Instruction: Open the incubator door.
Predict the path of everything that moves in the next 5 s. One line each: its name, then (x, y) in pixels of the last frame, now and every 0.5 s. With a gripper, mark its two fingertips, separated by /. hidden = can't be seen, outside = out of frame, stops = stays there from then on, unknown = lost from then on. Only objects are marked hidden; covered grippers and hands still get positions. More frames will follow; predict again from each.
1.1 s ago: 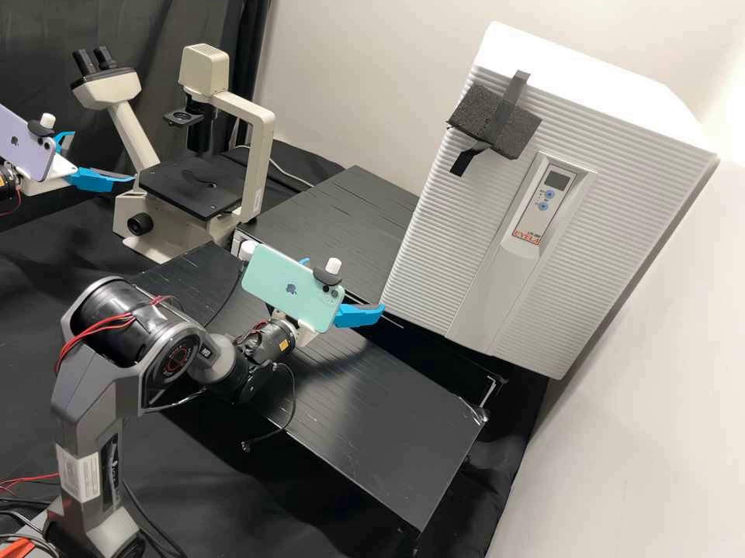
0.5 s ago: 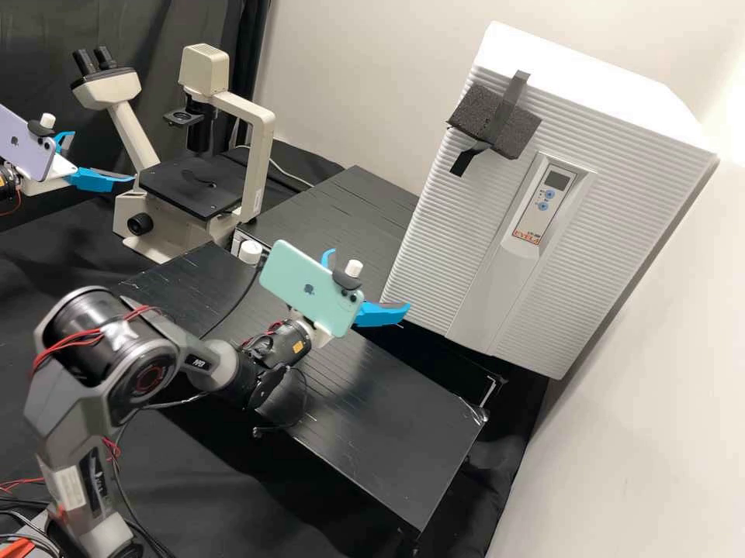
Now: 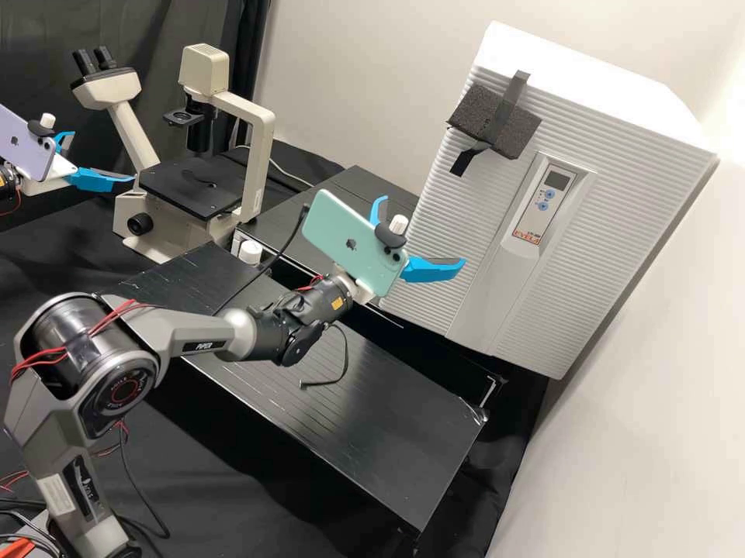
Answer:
white ribbed incubator door: (533, 226) (533, 226) (533, 226) (533, 226) (533, 226) (533, 226) (533, 226) (535, 231) (538, 237) (546, 249) (560, 268)
robot's right gripper: (460, 265)/(384, 202) (480, 251)/(404, 188) (473, 232)/(425, 193) (476, 240)/(429, 200) (475, 242)/(428, 203) (472, 242)/(424, 204) (473, 242)/(424, 205) (476, 246)/(426, 210) (488, 289)/(403, 222) (498, 346)/(426, 260) (496, 415)/(453, 296)

